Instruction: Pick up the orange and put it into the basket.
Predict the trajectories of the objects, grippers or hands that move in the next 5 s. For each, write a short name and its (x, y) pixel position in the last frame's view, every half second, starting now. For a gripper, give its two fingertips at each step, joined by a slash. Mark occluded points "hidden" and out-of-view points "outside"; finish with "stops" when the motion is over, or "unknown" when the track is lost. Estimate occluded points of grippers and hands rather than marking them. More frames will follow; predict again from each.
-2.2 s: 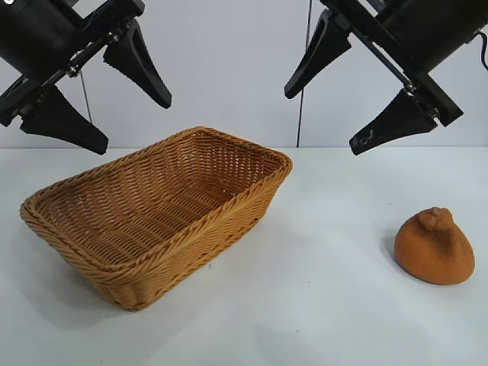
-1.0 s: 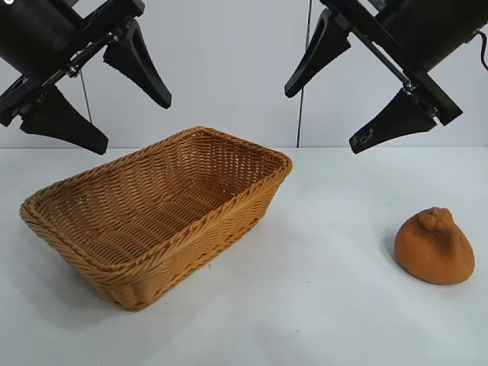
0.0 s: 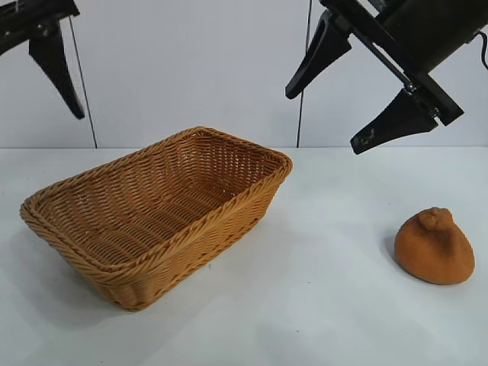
wicker basket: (156, 215) (156, 215) (156, 215) (159, 214) (175, 210) (190, 207) (206, 213) (220, 233) stops
robot's left gripper: outside/(54, 159) (21, 262)/(74, 230) (55, 290)/(102, 256) (79, 272)/(85, 267) (69, 218)/(76, 214) (88, 208)/(95, 206) (112, 241)/(118, 240) (101, 245)/(135, 234) (74, 172)/(125, 163) (4, 98)/(55, 102) outside
robot's right gripper: (303, 118)/(344, 151) (303, 120)/(344, 153) (303, 120)/(344, 153) (303, 121)/(345, 154) (304, 123)/(346, 156) (304, 125)/(346, 158) (305, 125)/(347, 159) (305, 126)/(347, 160) stops

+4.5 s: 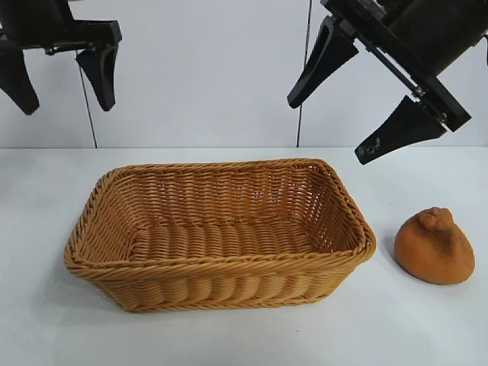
orange with knobby top: (434, 247) (434, 247) (434, 247) (434, 247) (434, 247) (434, 247) (434, 247) (434, 247) (438, 223) (443, 192) (429, 172)
robot's left gripper: (8, 99)/(59, 103) outside outside stops
robot's right gripper: (306, 127)/(348, 160) (307, 129)/(350, 162) (309, 131)/(352, 163) (309, 131)/(352, 163) (309, 131)/(352, 164) (336, 131)/(382, 154) (448, 134)/outside (437, 191)/(486, 204) (423, 252)/(463, 264) (446, 228)/(449, 229) (431, 107)/(434, 107)

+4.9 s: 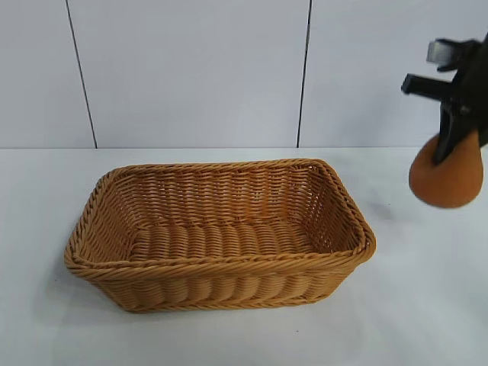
orange with knobby top: (447, 169) (373, 183) (300, 198) (226, 213) (217, 237) stops
robot's right gripper: (446, 118)/(449, 118) (326, 115)/(328, 115) (240, 168)/(243, 168) (214, 229)/(221, 229) (212, 193)/(256, 187) (223, 82)/(268, 81) (370, 69)/(413, 66) (470, 76)/outside outside outside outside

